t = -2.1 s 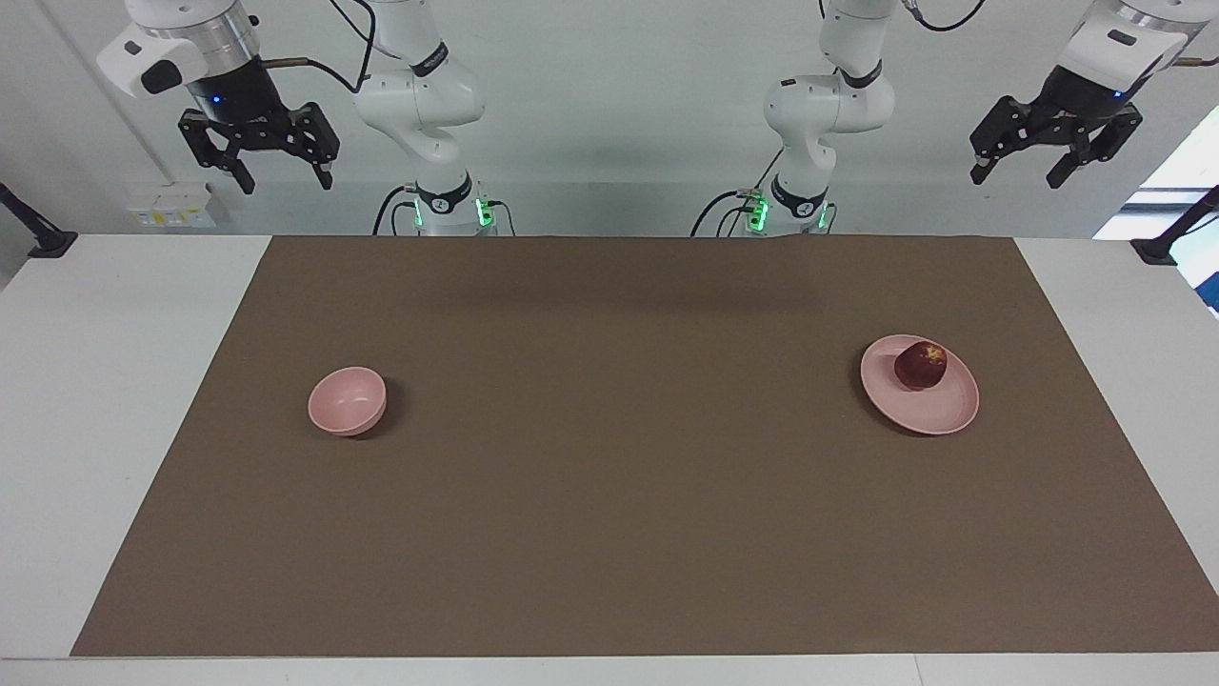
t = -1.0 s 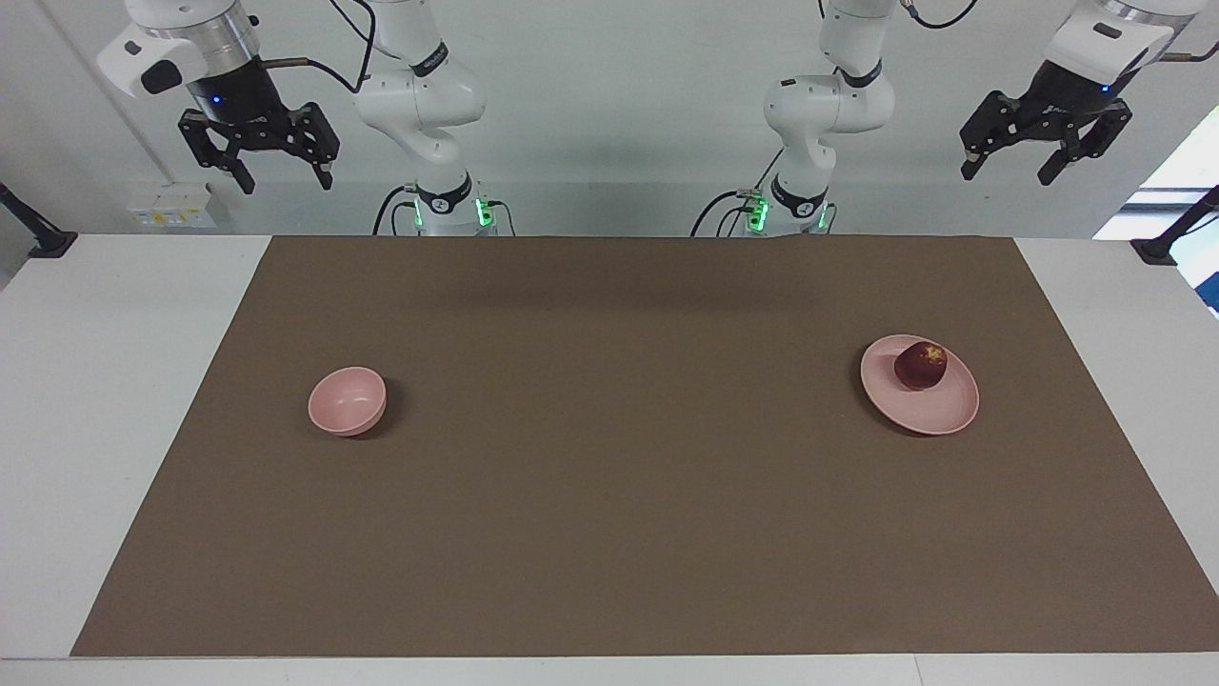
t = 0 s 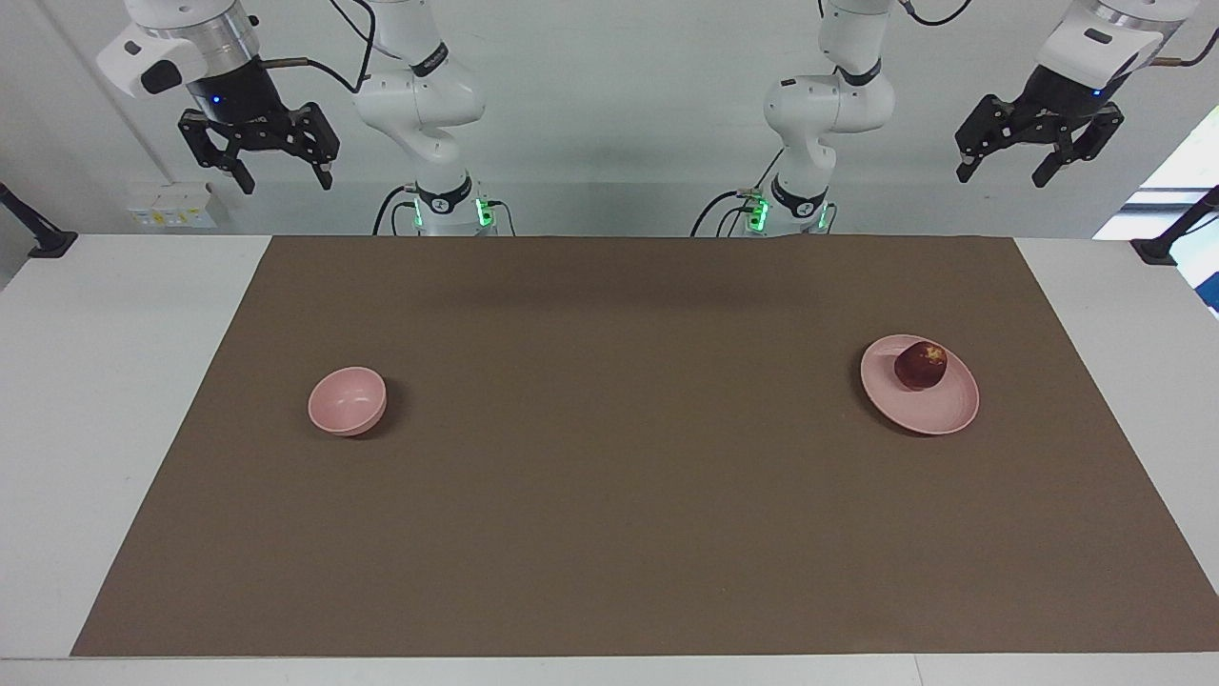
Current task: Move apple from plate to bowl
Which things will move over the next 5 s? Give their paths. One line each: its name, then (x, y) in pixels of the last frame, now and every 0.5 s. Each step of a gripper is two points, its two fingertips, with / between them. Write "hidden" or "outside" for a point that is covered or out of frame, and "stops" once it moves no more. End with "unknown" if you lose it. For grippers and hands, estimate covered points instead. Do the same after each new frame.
red apple: (922, 364) (922, 364) (922, 364) (922, 364) (922, 364) (922, 364) (922, 364) (924, 364) (908, 357) (835, 344) (736, 330)
robot's left gripper: (966, 176)/(1037, 180) (967, 179)/(1037, 182) (954, 227)/(1020, 230) (938, 289)/(998, 294) (921, 329)/(977, 334) (907, 363)/(960, 368) (901, 369)/(952, 374) (904, 370)/(946, 374) (901, 365)/(944, 369) (811, 347)/(850, 355) (714, 328)/(743, 341)
robot's right gripper: (253, 188)/(325, 184) (253, 188)/(325, 184) (253, 188)/(325, 184) (253, 188)/(325, 184) (253, 188)/(325, 184) (253, 188)/(325, 184) (253, 188)/(325, 184) (253, 188)/(325, 184) (254, 186)/(326, 182) (289, 209)/(355, 203) (376, 241)/(433, 238)

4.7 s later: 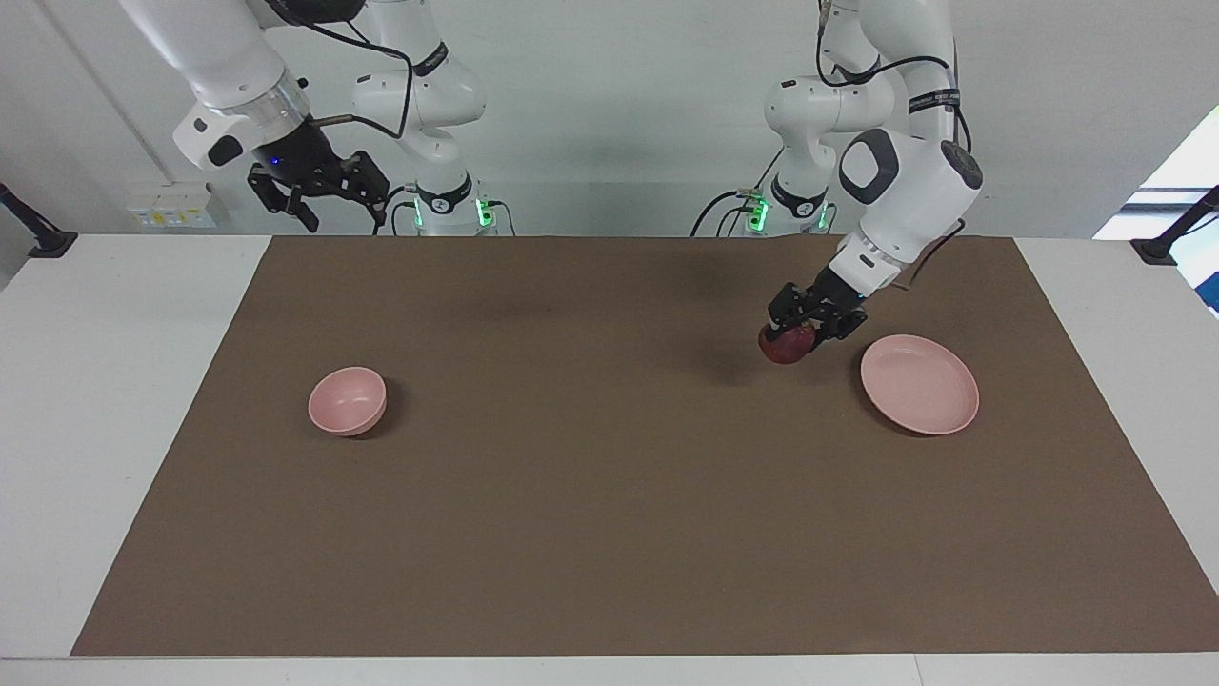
red apple: (787, 339) (702, 322) (648, 299) (600, 277) (585, 265) (585, 265) (585, 265) (587, 265) (589, 265) (587, 265) (579, 268)
robot's left gripper: (762, 339)/(797, 349) (680, 318)/(706, 333) (624, 291)/(645, 311) (589, 267)/(611, 292) (572, 254)/(597, 281) stops
robot's right gripper: (321, 228)/(383, 222) (412, 242)/(463, 244) (465, 243)/(501, 254) (504, 261)/(529, 282) (525, 272)/(547, 297) (549, 261)/(573, 286) (558, 260)/(584, 285) (565, 257)/(593, 281) stops

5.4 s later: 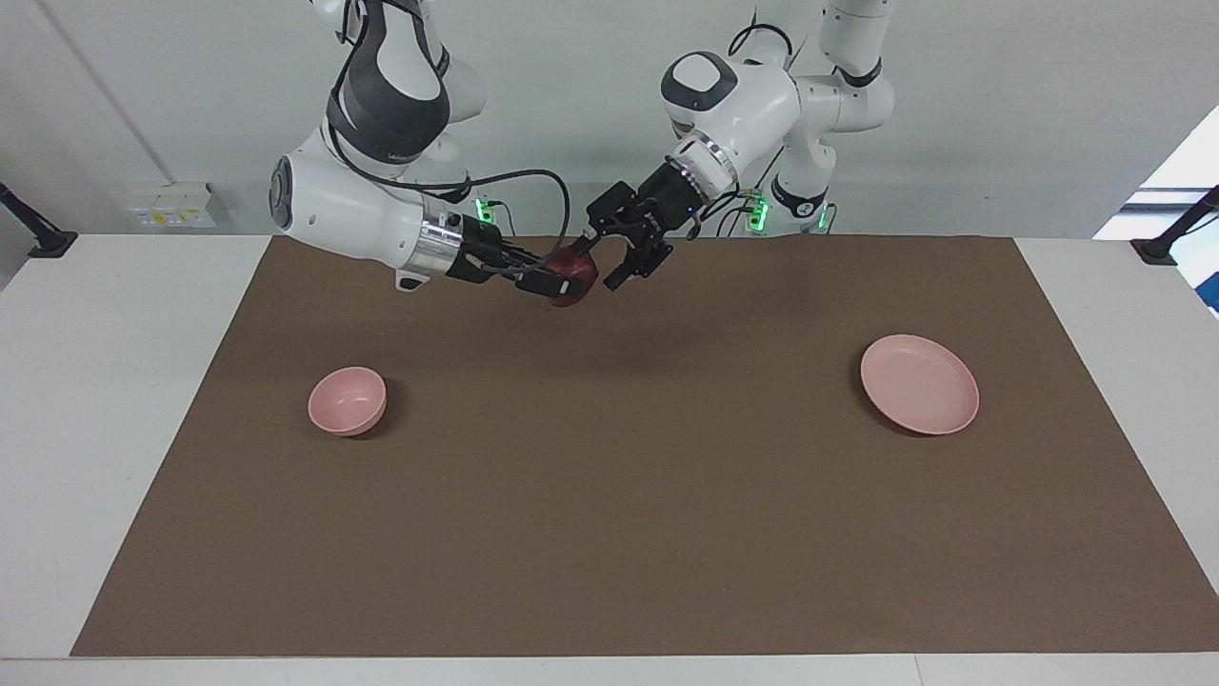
red apple: (568, 274) (506, 295) (439, 326) (394, 354) (368, 368) (336, 394) (330, 395) (335, 395) (338, 399) stops
robot's left gripper: (576, 253)/(605, 286) (618, 290)/(647, 317) (658, 317)/(691, 341) (724, 339)/(767, 358) (815, 348)/(870, 358) (904, 258)/(972, 264) (929, 187)/(998, 193) (936, 180)/(1005, 184) (944, 180)/(1013, 183) (948, 180)/(1017, 182) (955, 180)/(1023, 182)
robot's right gripper: (554, 269)/(579, 288) (488, 293)/(514, 308) (425, 322)/(462, 332) (354, 364)/(400, 367) (319, 390)/(364, 390) (315, 398)/(361, 397) (311, 395)/(355, 394) (317, 396)/(361, 395) stops

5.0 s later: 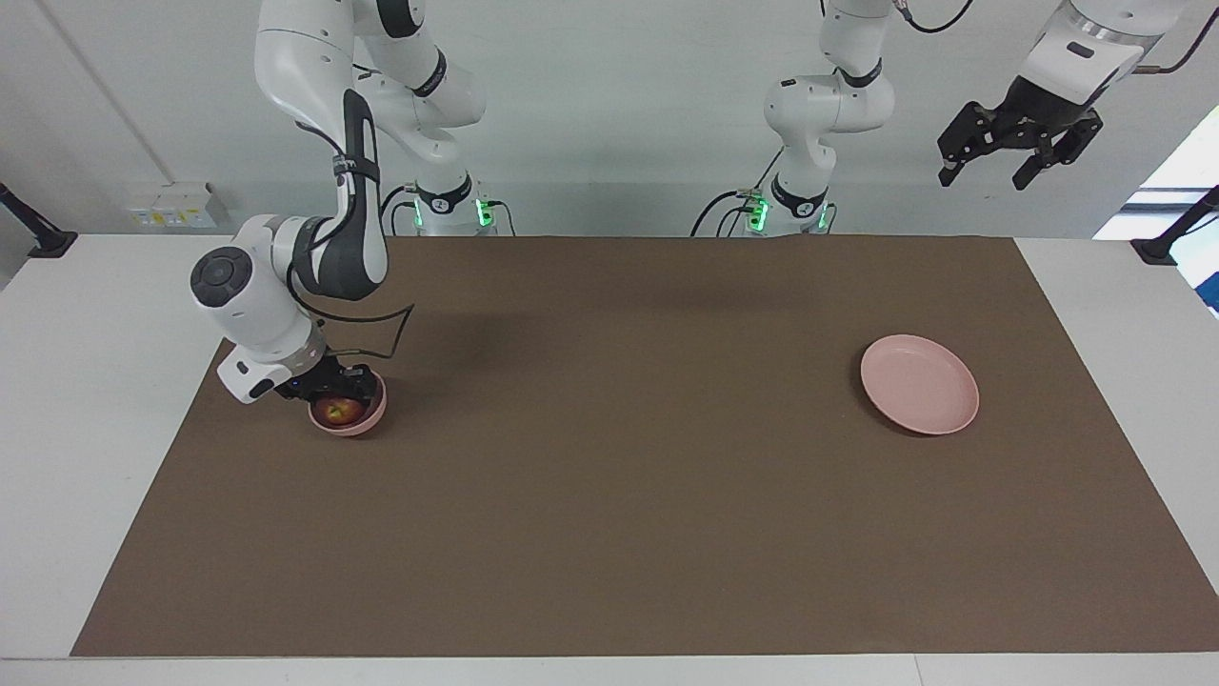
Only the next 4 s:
robot's right gripper: (323, 403)/(366, 402) (322, 403)/(367, 402) (317, 402)/(370, 401) (313, 401)/(367, 400) (294, 368)/(353, 365) (275, 320)/(338, 322) (240, 257)/(307, 260) (228, 210)/(298, 212) (233, 204)/(302, 205)

